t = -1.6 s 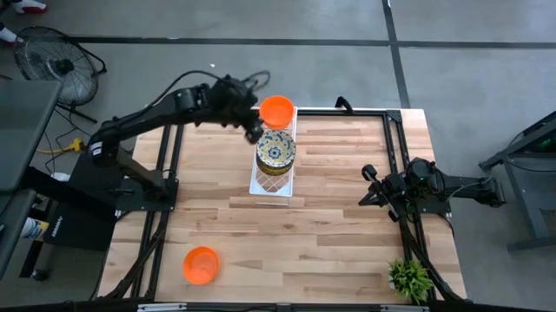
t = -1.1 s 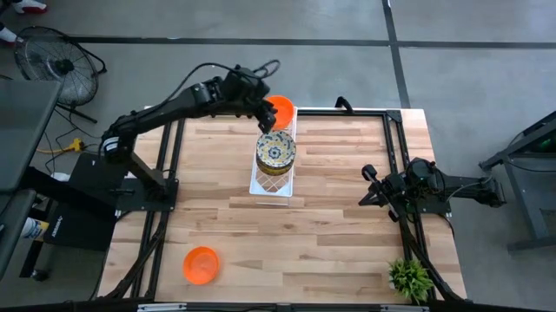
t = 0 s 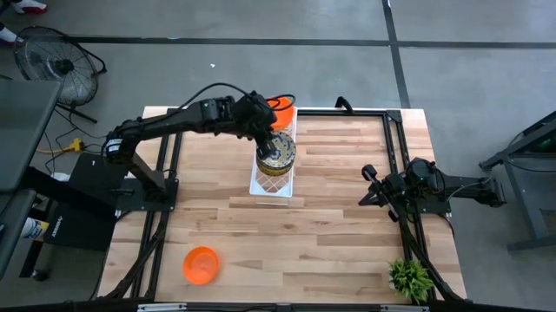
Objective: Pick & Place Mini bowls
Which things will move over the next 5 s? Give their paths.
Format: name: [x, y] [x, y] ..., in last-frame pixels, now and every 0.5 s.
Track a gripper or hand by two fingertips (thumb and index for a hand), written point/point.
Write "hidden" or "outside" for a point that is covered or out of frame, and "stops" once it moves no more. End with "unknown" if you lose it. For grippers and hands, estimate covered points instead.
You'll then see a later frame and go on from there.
robot's left gripper: [273, 130]/[275, 136] [276, 131]/[279, 137] [272, 123]/[275, 130] [269, 114]/[270, 121] [271, 120]/[271, 120] [275, 130]/[275, 130] [275, 138]/[275, 138] [267, 133]/[267, 133] [266, 125]/[266, 125] [267, 119]/[267, 119] [273, 126]/[273, 126]

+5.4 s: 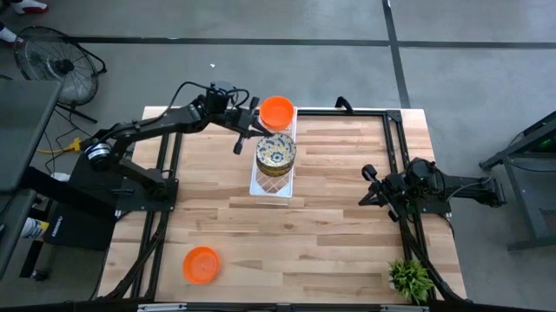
orange mini bowl: [201, 265] [201, 265] [201, 265] [201, 265] [201, 265] [201, 265] [201, 265] [201, 265] [201, 265] [211, 262] [213, 239]
robot's left gripper: [272, 136]/[272, 136] [274, 137]/[274, 137] [260, 135]/[260, 135] [230, 172]/[230, 172] [216, 203]/[216, 203] [203, 220]/[202, 220] [209, 231]/[202, 240] [216, 246]/[209, 255] [219, 245]/[212, 253] [221, 245]/[221, 245] [219, 228]/[218, 228]

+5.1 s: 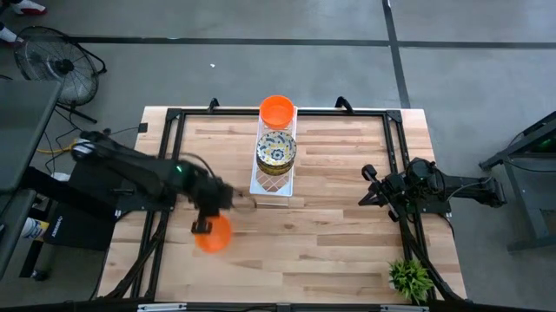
orange mini bowl: [213, 233] [226, 181] [236, 144] [240, 129] [244, 114] [250, 107] [256, 101] [263, 96] [270, 91] [273, 96] [275, 102]
human hand: outside outside outside outside [184, 310]/[168, 309] [190, 310]/[172, 310] [196, 310]/[178, 310] [204, 310]/[187, 310] [212, 310]/[195, 309] [220, 310]/[205, 310] [228, 310]/[214, 310]
robot's left gripper: [217, 217]/[217, 217] [223, 158]/[223, 158] [224, 128]/[224, 128] [231, 114]/[231, 114] [235, 104]/[235, 104] [238, 96]/[238, 96] [245, 91]/[245, 91] [249, 88]/[249, 88] [258, 85]/[258, 85] [262, 95]/[262, 95] [262, 100]/[262, 100]

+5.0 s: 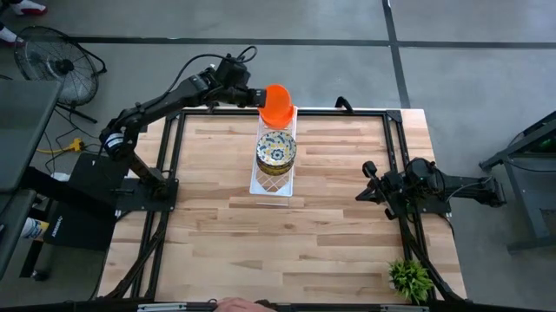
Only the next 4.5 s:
robot's left gripper: [262, 100]/[262, 100] [261, 102]/[264, 103] [257, 94]/[261, 98] [266, 113]/[268, 120] [245, 130]/[247, 137] [226, 164]/[226, 172] [222, 180]/[221, 188] stops

